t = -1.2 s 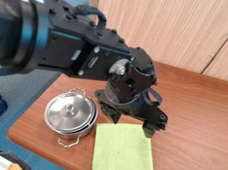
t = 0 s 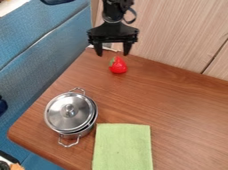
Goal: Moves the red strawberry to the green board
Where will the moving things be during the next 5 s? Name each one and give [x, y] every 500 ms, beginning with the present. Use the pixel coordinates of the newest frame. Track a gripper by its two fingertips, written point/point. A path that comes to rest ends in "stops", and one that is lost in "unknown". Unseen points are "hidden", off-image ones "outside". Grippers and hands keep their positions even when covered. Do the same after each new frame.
red strawberry: [118, 65] [118, 65] [115, 65] [117, 64] [124, 57] [130, 67] [128, 108] [125, 144] [124, 145] [124, 146] [123, 147]
black robot gripper: [100, 56]/[125, 55] [102, 63]/[125, 60] [105, 68]/[124, 66] [107, 68]/[125, 66] [113, 61]/[133, 58] [117, 71]/[141, 69] [114, 110]/[139, 112] [110, 142]/[136, 148] [111, 132]/[139, 138] [111, 123]/[141, 129] [112, 114]/[144, 119]

